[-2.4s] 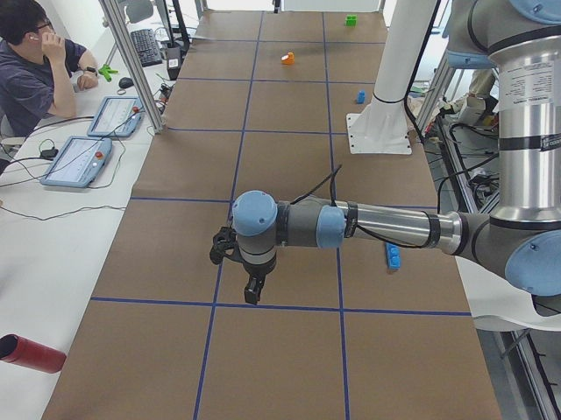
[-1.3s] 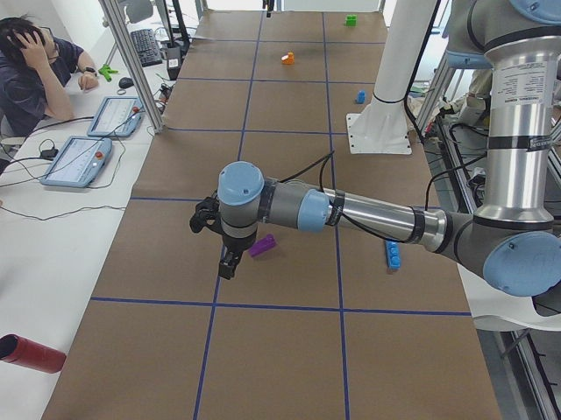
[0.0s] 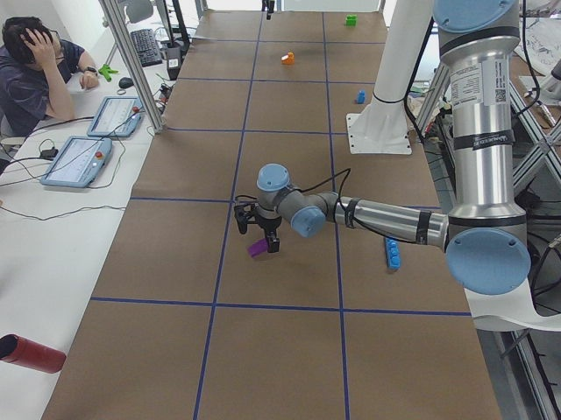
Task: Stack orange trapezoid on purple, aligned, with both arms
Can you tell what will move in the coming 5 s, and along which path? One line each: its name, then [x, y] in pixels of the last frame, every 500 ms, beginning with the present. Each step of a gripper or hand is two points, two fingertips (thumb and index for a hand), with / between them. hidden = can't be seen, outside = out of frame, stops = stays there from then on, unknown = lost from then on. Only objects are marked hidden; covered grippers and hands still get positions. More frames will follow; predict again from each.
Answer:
purple trapezoid block: [261, 246] [261, 246] [261, 244] [260, 241] [255, 202] [251, 165] [259, 146] [267, 126] [269, 128] stops
robot's left gripper: [270, 251]/[264, 228] [271, 250]/[265, 230] [270, 249]/[266, 236] [269, 244]/[268, 236] [262, 208]/[261, 200] [260, 163]/[261, 156] [271, 132]/[272, 127] [274, 129]/[275, 125] [277, 133]/[278, 128] stops

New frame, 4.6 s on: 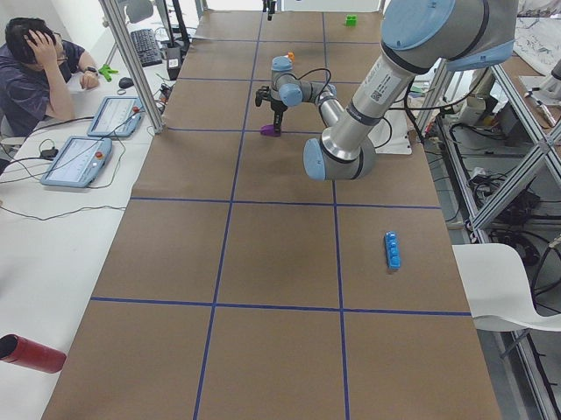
orange trapezoid block: [288, 59] [288, 59] [288, 59] [288, 59] [288, 59] [288, 59] [287, 59] [285, 59] [279, 63] [274, 75] [272, 87]
robot's left gripper: [278, 133]/[279, 128] [276, 131]/[278, 121] [267, 137]/[275, 123] [245, 170]/[259, 154] [240, 176]/[257, 160] [241, 177]/[257, 161] [241, 177]/[257, 161] [241, 177]/[257, 160] [246, 190]/[261, 172] [247, 211]/[260, 192] [245, 217]/[257, 196]
robot's right gripper: [269, 23]/[264, 16] [269, 24]/[265, 17] [272, 34]/[270, 28] [275, 47]/[274, 40] [282, 54]/[282, 48] [287, 60]/[288, 53] [288, 65]/[288, 59] [288, 65]/[288, 62] [279, 69]/[279, 66] [270, 78]/[270, 75] [278, 100]/[279, 97]

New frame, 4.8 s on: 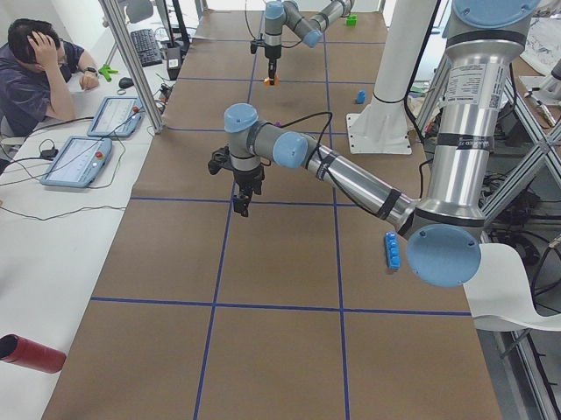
orange trapezoid block: [272, 81] [272, 94] [273, 108] [273, 116] [273, 117] [273, 118] stops
hand on the left: [33, 47]/[28, 37] [34, 47]/[28, 37] [34, 47]/[29, 37] [34, 47]/[29, 37] [34, 47]/[29, 37] [36, 48]/[33, 36] [37, 49]/[37, 35] [39, 49]/[42, 35] [41, 48]/[48, 35] [43, 50]/[48, 38] [46, 53]/[48, 41]
robot's right gripper: [273, 89]/[274, 86] [280, 111]/[281, 107] [277, 119]/[278, 115] [273, 121]/[274, 117] [273, 122]/[274, 117] [275, 123]/[276, 119] [275, 124]/[276, 120] [275, 125]/[276, 120] stops

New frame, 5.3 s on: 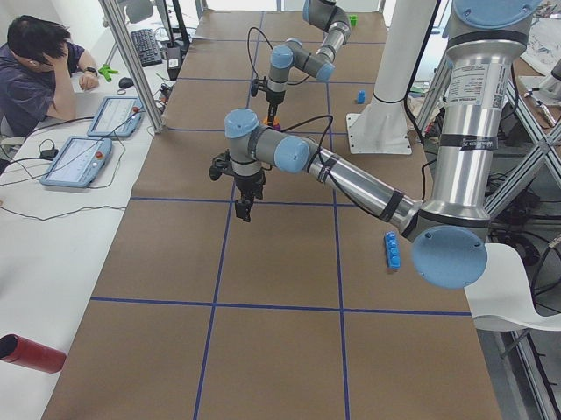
hand on the left: [46, 56]/[49, 42] [49, 58]/[53, 43] [51, 60]/[57, 43] [53, 60]/[59, 43] [53, 60]/[60, 43] [54, 60]/[61, 43] [54, 59]/[60, 43] [53, 57]/[59, 42] [48, 55]/[54, 41] [43, 52]/[47, 39] [40, 51]/[44, 38]

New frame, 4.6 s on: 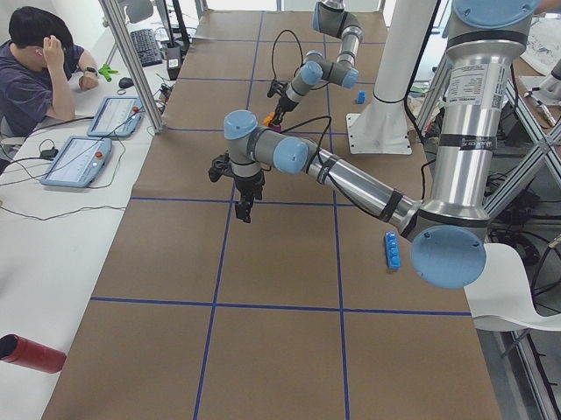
hand on the left: [41, 52]/[46, 39] [40, 50]/[44, 37] [43, 51]/[46, 37] [49, 52]/[51, 37] [53, 52]/[55, 37] [53, 55]/[56, 40] [53, 59]/[55, 44] stops
robot's left gripper: [248, 221]/[259, 200] [248, 221]/[259, 200] [248, 221]/[259, 201] [248, 222]/[259, 201] [248, 222]/[259, 201] [248, 222]/[259, 201] [248, 222]/[259, 201] [248, 221]/[259, 200] [248, 220]/[259, 199] [249, 225]/[260, 204] [236, 264]/[251, 240]
robot's right gripper: [271, 127]/[272, 122] [270, 126]/[271, 122] [268, 125]/[269, 120] [270, 126]/[272, 121] [272, 127]/[273, 122] [273, 128]/[274, 123] [274, 129]/[275, 122] [271, 128]/[274, 115] [260, 110]/[263, 97] [252, 80]/[253, 69] [250, 40]/[249, 31]

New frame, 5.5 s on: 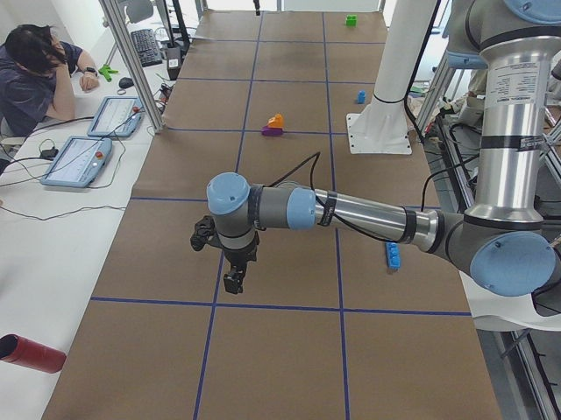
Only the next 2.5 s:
robot's right gripper: [259, 18]/[257, 10] [269, 11]/[267, 3] stops

